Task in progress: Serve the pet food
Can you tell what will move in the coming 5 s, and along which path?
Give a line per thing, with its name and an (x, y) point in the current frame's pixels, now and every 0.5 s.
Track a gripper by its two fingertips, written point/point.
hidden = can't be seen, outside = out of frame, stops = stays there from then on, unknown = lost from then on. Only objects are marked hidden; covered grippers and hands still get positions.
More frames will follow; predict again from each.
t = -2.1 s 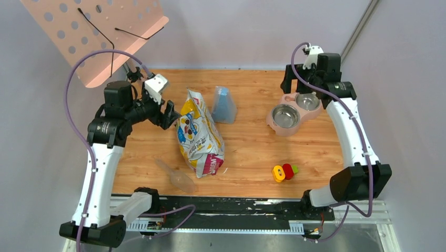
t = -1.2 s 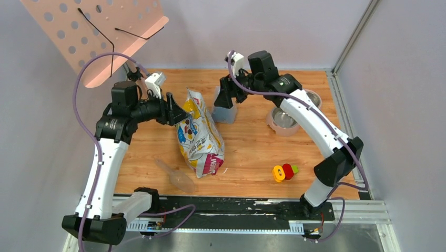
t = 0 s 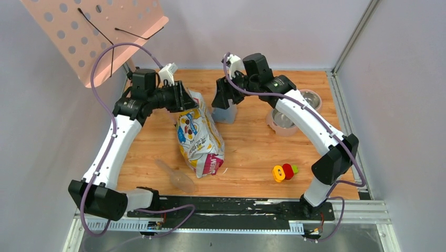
robot's right gripper: (212, 105)/(223, 98) (208, 109)/(217, 101) (201, 113)/(209, 106) (199, 115)/(207, 108) (199, 113)/(207, 107) (198, 110)/(207, 105) (199, 109)/(208, 104) (198, 110)/(208, 105) (200, 110)/(208, 105) (200, 111)/(206, 107) (200, 112)/(204, 109)

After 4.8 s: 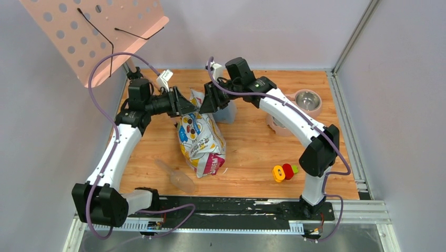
robot's right gripper: (200, 112)/(204, 109) (199, 114)/(203, 111) (200, 113)/(204, 110) (197, 113)/(204, 108) (201, 108)/(207, 103) (201, 108)/(209, 101) (200, 110)/(207, 104) (203, 109)/(208, 104) (206, 107)/(211, 104) (209, 107)/(211, 106) (210, 107)/(210, 107)

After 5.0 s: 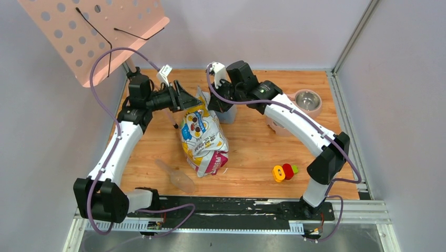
robot's left gripper: (196, 103)/(201, 102) (201, 103)/(204, 102) (205, 107)/(207, 107) (208, 107)/(208, 107) (203, 108)/(203, 108) (204, 108)/(204, 108) (204, 108)/(204, 108) (203, 108)/(203, 108) (203, 110)/(205, 109) (201, 108)/(206, 108) (207, 103)/(214, 104)
robot's right gripper: (209, 108)/(210, 107) (209, 108)/(209, 108) (209, 108)/(210, 108) (211, 107)/(211, 106) (225, 99)/(232, 94) (205, 112)/(213, 106) (205, 113)/(210, 109) (208, 109)/(211, 107) (213, 104)/(213, 104) stops

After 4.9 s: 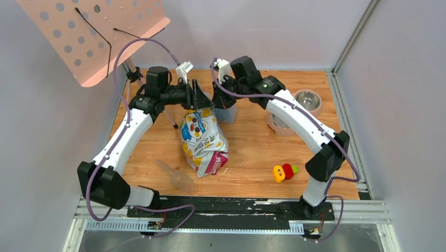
colourful pet food bag: (204, 135) (204, 135) (204, 135) (204, 135) (203, 135) (203, 135) (203, 133) (203, 132) (203, 130) (201, 125) (202, 123)
robot's left gripper: (208, 104)/(214, 104) (211, 110)/(213, 110) (212, 111)/(212, 111) (212, 112)/(212, 112) (210, 112)/(210, 112) (203, 111)/(203, 111) (178, 103)/(178, 103) (183, 97)/(194, 102) (192, 112)/(194, 114) (178, 106)/(178, 106) (178, 100)/(185, 107)
robot's right gripper: (212, 106)/(212, 105) (212, 105)/(212, 105) (221, 103)/(222, 103) (214, 104)/(220, 99) (210, 110)/(215, 108) (214, 108)/(214, 108) (222, 101)/(223, 101) (221, 101)/(221, 101) (221, 99)/(222, 99) (223, 96)/(224, 95) (221, 95)/(223, 93)

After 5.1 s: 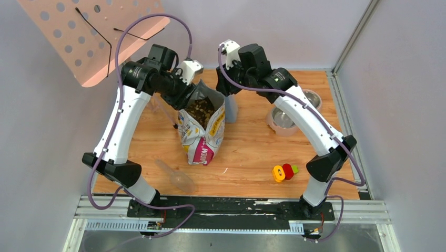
clear plastic scoop: (178, 178) (178, 178) (178, 178) (178, 178) (178, 178) (178, 178) hidden hidden hidden hidden (194, 158)
robot's left gripper: (179, 99)/(187, 107) (180, 97)/(191, 106) (188, 95)/(188, 95) (175, 82)/(192, 95) (168, 93)/(181, 117) (171, 165)/(168, 187) (181, 165)/(174, 180) (184, 167)/(179, 175) (185, 170)/(181, 176) (183, 178)/(183, 178) (197, 152)/(197, 152)
robot's right gripper: (217, 89)/(224, 85) (213, 95)/(226, 86) (224, 90)/(225, 89) (210, 90)/(227, 80) (228, 104)/(246, 89) (243, 114)/(261, 100) (254, 124)/(269, 107) (260, 122)/(271, 109) (261, 125)/(271, 113) (261, 124)/(272, 112) (262, 121)/(273, 110)

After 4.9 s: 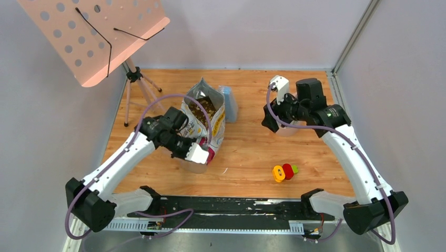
clear plastic scoop: (190, 164) (212, 121) (227, 73) (231, 45) (229, 42) (233, 41) (243, 66) (242, 79) (241, 84) (242, 86) (243, 87)
robot's left gripper: (194, 158)/(194, 158) (224, 111)/(224, 111) (237, 66)/(237, 66) (226, 41)/(226, 41) (226, 44)/(226, 44) (220, 52)/(237, 49) (202, 73)/(211, 99) (240, 87)/(235, 100) (256, 82)/(252, 88) (251, 80)/(247, 84) (247, 82)/(247, 82)
robot's right gripper: (262, 123)/(273, 113) (281, 73)/(295, 69) (279, 64)/(291, 61) (251, 77)/(261, 68) (230, 80)/(241, 70) (234, 76)/(237, 73) (252, 97)/(255, 93) (255, 113)/(257, 109) (255, 118)/(258, 115) stops

